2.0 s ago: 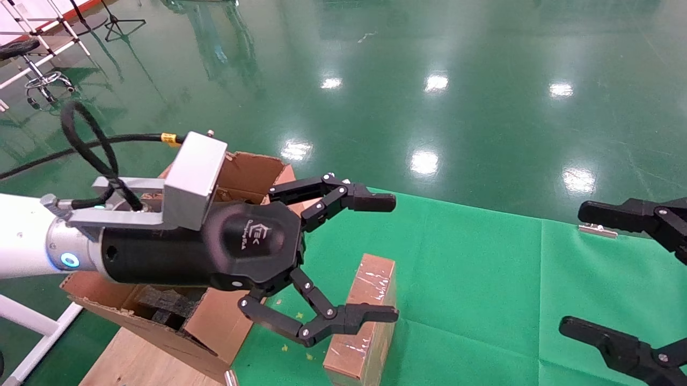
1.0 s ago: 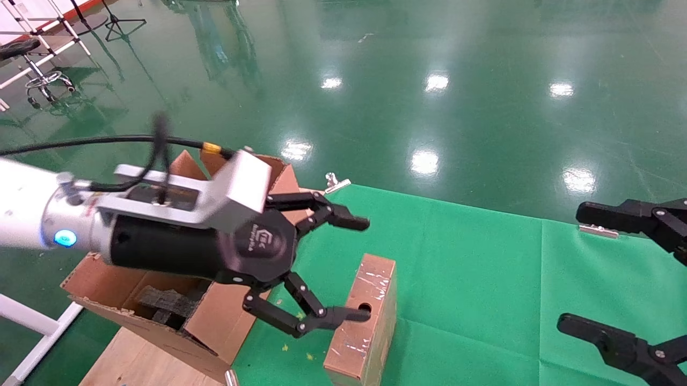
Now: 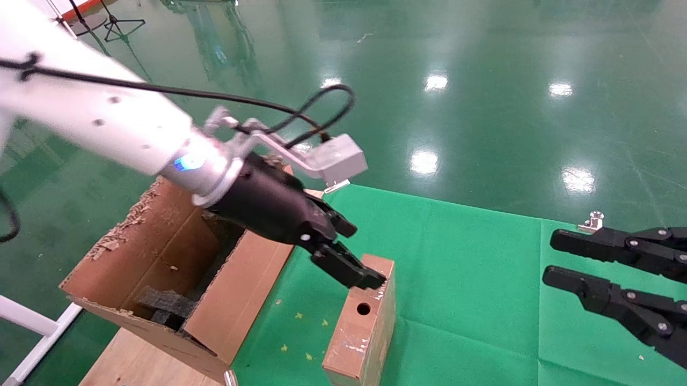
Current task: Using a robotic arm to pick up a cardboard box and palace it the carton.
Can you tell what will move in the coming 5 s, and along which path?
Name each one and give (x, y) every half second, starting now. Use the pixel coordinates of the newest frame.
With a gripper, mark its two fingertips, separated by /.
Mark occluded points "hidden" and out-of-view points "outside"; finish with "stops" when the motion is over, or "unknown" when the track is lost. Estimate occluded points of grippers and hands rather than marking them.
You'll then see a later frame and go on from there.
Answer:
small taped cardboard box: (363, 327) (363, 327) (363, 327) (363, 327) (366, 329) (361, 312) (332, 226) (217, 149) (152, 206) (156, 237) (166, 245)
robot's left gripper: (399, 321)/(376, 271) (401, 350)/(370, 302) (409, 369)/(379, 317) (405, 372)/(377, 318) (406, 371)/(381, 322) (400, 351)/(384, 321) (334, 204)/(325, 192) (194, 158)/(185, 150) (167, 204)/(158, 197) (165, 235)/(157, 229) (170, 235)/(161, 229)

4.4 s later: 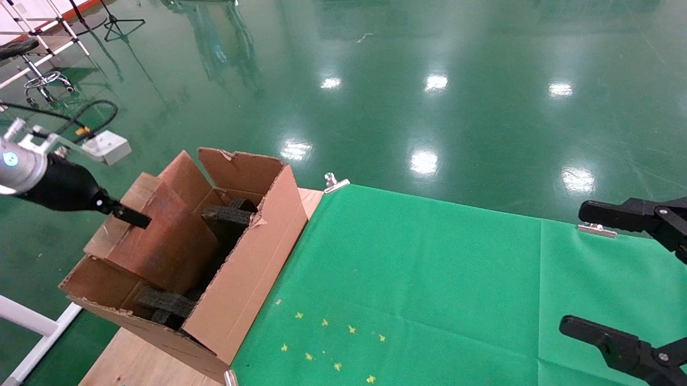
small taped cardboard box: (155, 236) (164, 244) (173, 251) (190, 268) (200, 279) stops
robot's left gripper: (164, 230)/(156, 224) (170, 237)/(161, 231) (170, 233)/(160, 226) (175, 231)/(158, 219) (197, 180)/(171, 161) (231, 177)/(206, 154) (312, 200)/(294, 171) (370, 227)/(355, 185) (410, 271)/(400, 204) (427, 367)/(428, 248) (427, 377)/(429, 252)

